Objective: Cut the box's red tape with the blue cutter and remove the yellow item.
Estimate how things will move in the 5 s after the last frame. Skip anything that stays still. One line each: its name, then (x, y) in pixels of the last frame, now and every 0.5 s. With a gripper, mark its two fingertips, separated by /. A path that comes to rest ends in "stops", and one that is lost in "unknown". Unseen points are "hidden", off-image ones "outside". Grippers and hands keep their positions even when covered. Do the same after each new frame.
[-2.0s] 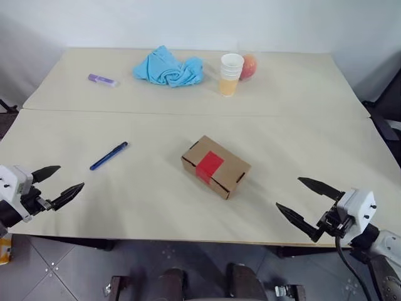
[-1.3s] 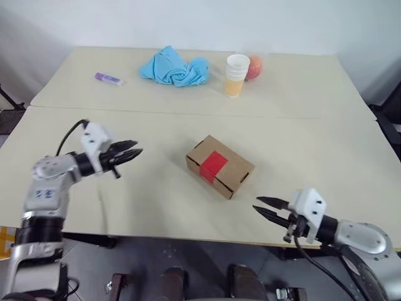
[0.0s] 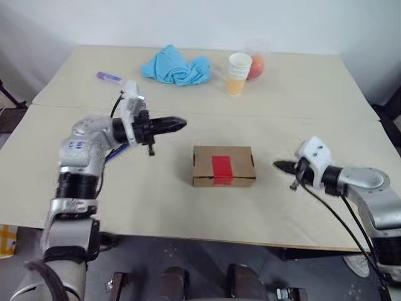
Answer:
cardboard box with red tape: (224, 166) (218, 166) (209, 166) (209, 165) (217, 166) (232, 168) (236, 168) (239, 168) (238, 168) (229, 166) (230, 167)
blue cutter: (115, 153) (110, 154) hidden (105, 156) (107, 155) (110, 154) (112, 153) (114, 153) (112, 154) (100, 159) (103, 160)
left gripper: (186, 121)/(187, 124) (211, 134)/(212, 136) (197, 155)/(197, 157) (197, 166)/(197, 169) (199, 177)/(199, 179) (190, 184)/(193, 188) (119, 180)/(130, 187) (49, 175)/(67, 187) (60, 159)/(78, 174) (81, 160)/(98, 174) (93, 167)/(97, 172)
right gripper: (274, 162)/(273, 164) (234, 186)/(233, 188) (232, 157)/(231, 159) (232, 158)/(231, 160) (242, 164)/(241, 167) (252, 158)/(249, 166) (252, 154)/(245, 176) (253, 150)/(241, 186) (253, 153)/(240, 194) stops

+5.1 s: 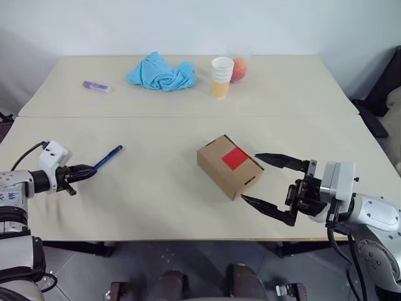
cardboard box with red tape: (230, 167) (232, 167) (233, 166) (238, 167) stops
blue cutter: (104, 161) (128, 159) (168, 199) (206, 225) (216, 216) (221, 213) (221, 212) (222, 209) (230, 206) (227, 200) (226, 199)
left gripper: (95, 168)/(97, 171) (117, 165)/(118, 169) (154, 200)/(155, 204) (192, 223)/(193, 227) (203, 215)/(204, 219) (207, 211)/(208, 215) (206, 210)/(206, 214) (203, 202)/(201, 207) (214, 197)/(212, 204) (215, 193)/(213, 200) (215, 190)/(213, 200)
right gripper: (254, 156)/(241, 195) (251, 156)/(239, 198) (244, 187)/(238, 217) (239, 212)/(236, 225) (235, 211)/(235, 214) (231, 209)/(231, 212) (220, 203)/(218, 212) (243, 196)/(235, 212) (249, 198)/(236, 205) (239, 199)/(231, 204) (236, 199)/(234, 202)

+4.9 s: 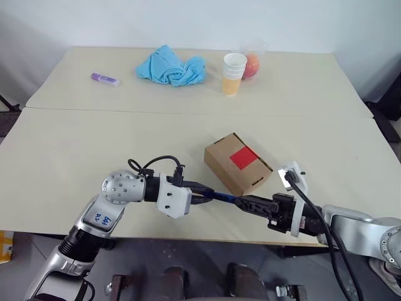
blue cutter: (226, 198) (226, 200) (269, 221) (329, 168) (286, 136) (291, 115) (293, 110) (260, 115) (267, 135) (267, 138) (266, 141)
left gripper: (215, 192)/(213, 199) (217, 182)/(214, 205) (163, 164)/(165, 183) (205, 151)/(205, 154) (228, 150)/(228, 152) (224, 147)/(224, 150) (221, 146)/(221, 148) (226, 147)/(226, 149) (229, 148)/(229, 151) (232, 149)/(232, 152) (235, 150)/(234, 153)
right gripper: (236, 198)/(234, 202) (236, 201)/(234, 204) (288, 221)/(284, 226) (350, 168)/(348, 172) (298, 133)/(297, 137) (305, 116)/(303, 120) (307, 114)/(305, 118) (270, 114)/(269, 119) (277, 132)/(276, 137) (277, 135)/(275, 140) (276, 139)/(275, 143)

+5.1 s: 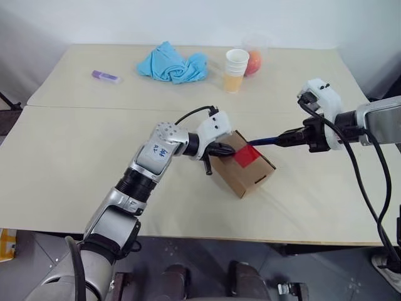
blue cutter: (266, 141) (268, 144) (269, 147) (275, 152) (283, 159) (285, 163) (282, 161) (282, 163) (286, 169) (295, 170) (314, 159)
left gripper: (236, 150)/(235, 153) (237, 151)/(237, 154) (239, 152)/(238, 155) (239, 152)/(239, 155) (240, 152)/(239, 155) (238, 152)/(238, 154) (236, 151)/(235, 154) (235, 151)/(234, 154) (235, 151)/(235, 154) (230, 152)/(229, 155) (202, 157)/(202, 159)
right gripper: (276, 139)/(274, 144) (276, 146)/(275, 149) (278, 151)/(276, 155) (285, 162)/(283, 166) (295, 174)/(294, 178) (298, 182)/(296, 185) (295, 179)/(293, 183) (296, 182)/(294, 186) (302, 189)/(300, 193) (310, 191)/(308, 195) (320, 179)/(318, 183)

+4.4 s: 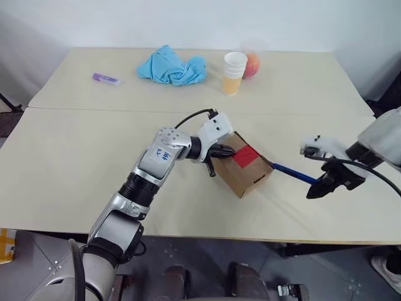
cardboard box with red tape: (239, 164) (237, 164) (235, 163) (232, 163) (235, 163) (219, 176) (215, 178) stops
blue cutter: (291, 172) (310, 162) (329, 151) (325, 159) (321, 159) (320, 161) (321, 161) hidden (325, 161) stops
left gripper: (236, 151)/(235, 154) (208, 156)/(208, 158) (180, 160)/(180, 163) (179, 175)/(179, 177) (208, 176)/(208, 178) (198, 183)/(198, 186) (188, 177)/(188, 180) (189, 167)/(189, 170) (211, 164)/(211, 166) (215, 163)/(214, 166) (214, 164)/(214, 166)
right gripper: (308, 194)/(306, 198) (318, 182)/(316, 185) (328, 170)/(325, 173) (336, 150)/(325, 161) (261, 156)/(261, 159) (241, 174)/(241, 177) (246, 174)/(242, 178) (259, 166)/(249, 173) (254, 166)/(238, 173) (253, 166)/(236, 175) (249, 166)/(232, 175)

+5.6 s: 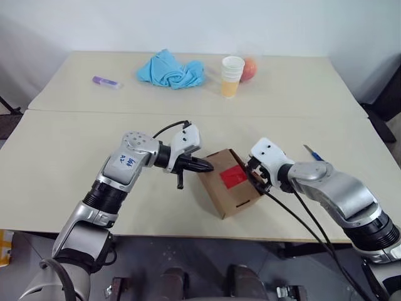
cardboard box with red tape: (231, 182) (229, 182) (231, 182) (231, 182) (232, 181) (231, 181) (224, 184) (223, 184) (222, 184) stops
blue cutter: (325, 165) (322, 164) (325, 163) (325, 163) (325, 164) (325, 163) (324, 162) (325, 162) (323, 161) (320, 161) (318, 161)
left gripper: (214, 167)/(213, 169) (218, 169)/(217, 171) (221, 169)/(221, 172) (224, 171)/(224, 173) (224, 166)/(224, 168) (217, 151)/(217, 153) (189, 187)/(189, 190) (194, 181)/(194, 183) (204, 170)/(204, 172) (207, 174)/(206, 176) (209, 176)/(209, 179)
right gripper: (246, 164)/(247, 177) (249, 160)/(244, 176) (258, 160)/(240, 171) (255, 156)/(239, 166) (265, 151)/(248, 160) (271, 144)/(254, 157) (245, 161)/(237, 182) (256, 169)/(240, 183) (246, 184)/(244, 186) (237, 181)/(235, 183) (231, 179)/(229, 181)

